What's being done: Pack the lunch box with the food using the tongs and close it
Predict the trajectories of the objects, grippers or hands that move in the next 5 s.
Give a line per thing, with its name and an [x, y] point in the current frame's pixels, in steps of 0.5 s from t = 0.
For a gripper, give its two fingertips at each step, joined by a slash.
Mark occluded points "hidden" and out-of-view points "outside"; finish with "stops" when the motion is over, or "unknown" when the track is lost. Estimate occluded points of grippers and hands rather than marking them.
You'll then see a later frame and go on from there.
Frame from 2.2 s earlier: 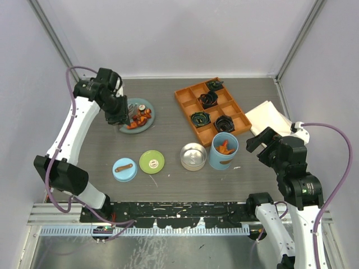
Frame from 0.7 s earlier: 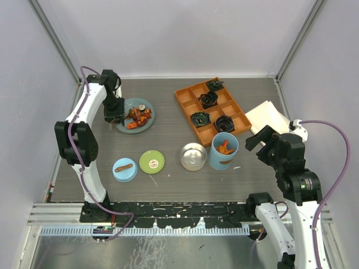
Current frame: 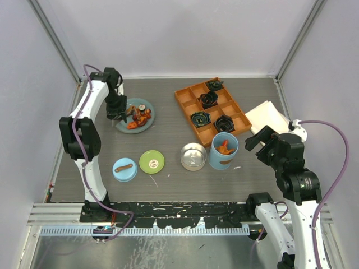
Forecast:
metal tongs: [122, 116] [122, 115] [127, 114] [147, 114] [178, 126] [203, 146] [200, 140] [194, 132] [159, 121] [130, 124] [122, 127]
brown fried food piece: [130, 110] [128, 109] [134, 105] [160, 103] [196, 115] [226, 139] [225, 144] [223, 149] stops
robot's left gripper: [118, 123]/[125, 122] [120, 122]/[124, 122] [114, 116]/[119, 115] [138, 118]/[142, 118] [179, 133]/[183, 135] [198, 151]/[202, 154] [196, 150]/[203, 154] [186, 135]/[193, 139] [129, 126]/[137, 127] [115, 134]/[123, 134] [116, 136]/[123, 136]

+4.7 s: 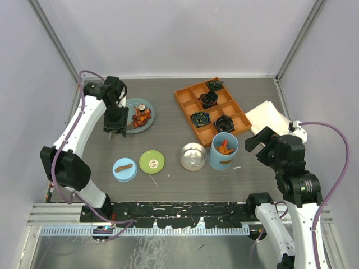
metal tongs: [122, 126] [122, 128] [123, 129] [123, 130] [121, 129] [119, 127] [118, 125] [118, 120] [118, 119] [117, 126] [118, 128]
robot's left gripper: [116, 135]/[124, 135] [117, 135]/[124, 135] [119, 138]/[126, 137] [122, 138]/[128, 138] [119, 137]/[124, 137] [116, 134]/[120, 134] [115, 132]/[121, 131] [116, 119]/[121, 117] [116, 129]/[122, 127] [116, 134]/[122, 133] [116, 137]/[123, 136]

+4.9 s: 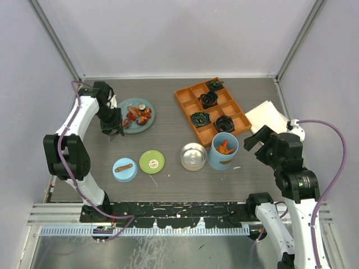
metal tongs: [118, 128] [119, 128] [119, 128] [118, 128] [118, 129] [117, 124] [117, 117] [119, 119] [122, 121] [124, 125] [124, 121]
robot's left gripper: [116, 136]/[122, 135] [117, 137]/[122, 136] [118, 135]/[121, 135] [115, 136]/[122, 134] [114, 137]/[122, 136] [116, 138]/[122, 136] [114, 124]/[122, 122] [120, 127]/[127, 125] [121, 131]/[127, 129] [124, 133]/[128, 132] [123, 128]/[126, 127]

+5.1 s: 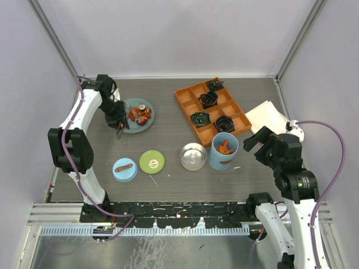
metal tongs: [123, 120] [124, 120] [124, 120] [124, 120] [123, 119] [120, 118] [120, 116] [120, 115] [128, 120] [153, 136] [172, 148]
red sausage piece: [131, 117] [130, 114] [128, 112] [127, 110] [126, 110] [126, 109] [126, 109] [126, 109] [135, 114] [165, 127] [186, 139]
robot's left gripper: [123, 129]/[128, 128] [124, 131]/[129, 129] [124, 129]/[129, 126] [125, 129]/[128, 128] [123, 126]/[126, 125] [118, 122]/[123, 120] [119, 126]/[125, 124] [120, 125]/[124, 123] [118, 120]/[122, 119] [148, 135]/[153, 135] [176, 160]/[180, 159]

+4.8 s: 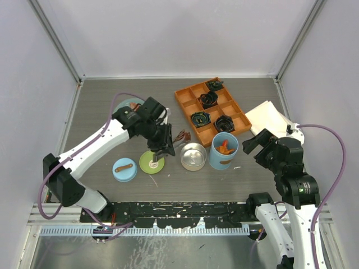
metal tongs: [171, 146] [175, 153] [179, 157] [178, 151] [152, 123] [126, 114] [121, 111] [123, 112] [123, 111] [121, 110] [118, 110]
red sausage piece: [185, 136] [187, 144] [188, 151] [190, 154] stops
pinkish meat slice: [135, 109] [135, 109] [135, 109] [135, 109] hidden [135, 109] [135, 109] [135, 109] [132, 108] [129, 107] [127, 106]
robot's left gripper: [169, 154]/[173, 153] [177, 164]/[181, 164] [176, 164]/[182, 165] [176, 159]/[182, 160] [144, 129]/[149, 127] [121, 119]/[125, 115] [123, 119]/[127, 114] [125, 121]/[129, 117] [126, 120]/[128, 118] [123, 117]/[125, 115] [119, 119]/[121, 117]

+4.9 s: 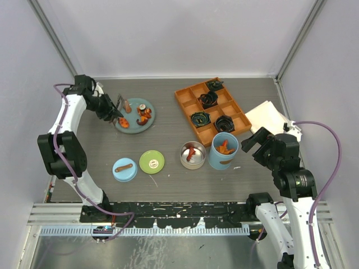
metal tongs: [118, 109] [119, 113] [123, 113] [125, 113] [125, 112] [139, 114] [157, 138] [173, 165] [176, 165] [178, 164] [175, 159]
pinkish meat slice: [127, 106] [125, 105] [126, 103] [128, 102] [128, 101] [149, 101] [175, 127] [196, 155] stops
robot's left gripper: [120, 118]/[121, 117] [120, 123]/[123, 120] [124, 123]/[127, 120] [128, 121]/[130, 118] [128, 121]/[130, 119] [132, 121]/[134, 119] [162, 157]/[164, 156] [170, 174]/[173, 174] [173, 173]/[176, 172] [175, 172]/[180, 170] [172, 166]/[177, 166]

